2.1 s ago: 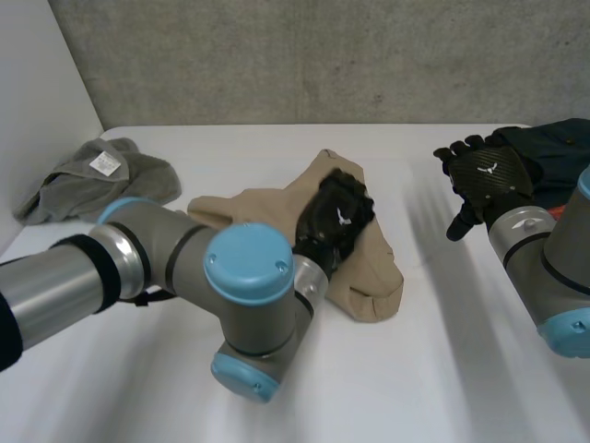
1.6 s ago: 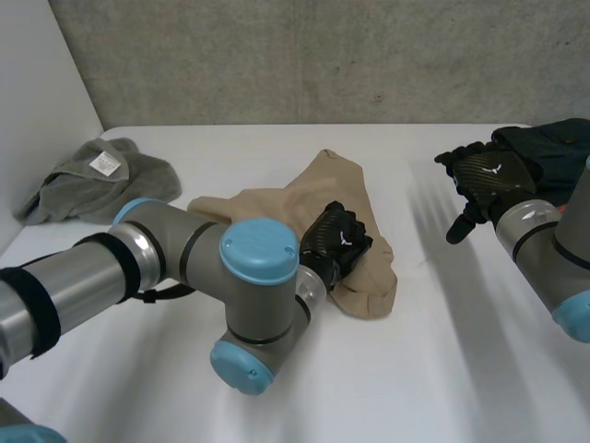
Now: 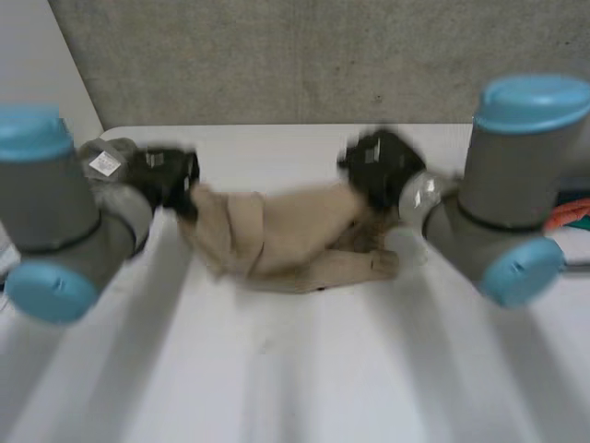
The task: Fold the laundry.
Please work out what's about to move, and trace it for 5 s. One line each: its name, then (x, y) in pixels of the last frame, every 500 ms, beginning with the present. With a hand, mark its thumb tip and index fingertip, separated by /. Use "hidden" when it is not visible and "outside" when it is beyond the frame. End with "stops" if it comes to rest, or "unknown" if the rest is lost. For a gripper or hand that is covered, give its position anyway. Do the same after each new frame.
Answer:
tan shorts: (286, 238) (318, 152) (309, 251) (315, 252) (309, 246) (299, 248) (302, 291) (298, 279) (296, 239) (287, 128) (287, 179)
left black-gloved robot hand: (192, 218)/(195, 183) (183, 131)/(175, 97) (197, 277)/(206, 227) (246, 316)/(272, 241) (212, 271)/(223, 239) (165, 232)/(174, 202) (170, 267)/(182, 219) (167, 251)/(181, 189) (178, 194)/(189, 158) (161, 112)/(160, 85) (165, 220)/(166, 179)
right black-gloved robot hand: (371, 203)/(343, 170) (380, 152)/(353, 103) (396, 324)/(357, 249) (443, 325)/(403, 250) (431, 283)/(411, 246) (451, 231)/(431, 195) (438, 249)/(416, 205) (436, 246)/(409, 196) (411, 204)/(391, 171) (418, 120)/(402, 85) (420, 218)/(401, 185)

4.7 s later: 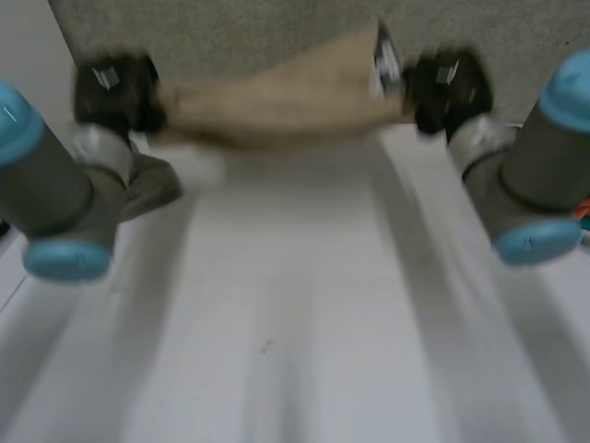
tan shorts: (281, 102) (290, 231) (290, 233) (290, 235) (289, 235) (298, 260) (318, 323) (290, 46) (295, 214) (315, 267) (333, 301)
left black-gloved robot hand: (160, 125)/(157, 95) (168, 283)/(172, 235) (159, 289)/(170, 238) (151, 294)/(168, 241) (171, 301)/(188, 262) (184, 332)/(200, 305) (173, 401)/(195, 375) outside (181, 256)/(187, 226) (193, 274)/(207, 238) (212, 273)/(230, 235)
right black-gloved robot hand: (420, 122)/(406, 87) (419, 281)/(398, 250) (419, 284)/(397, 252) (418, 286)/(397, 254) (419, 285)/(397, 253) (436, 313)/(407, 282) (477, 388)/(431, 358) outside (420, 229)/(405, 197) (454, 267)/(434, 237) (485, 286)/(463, 249)

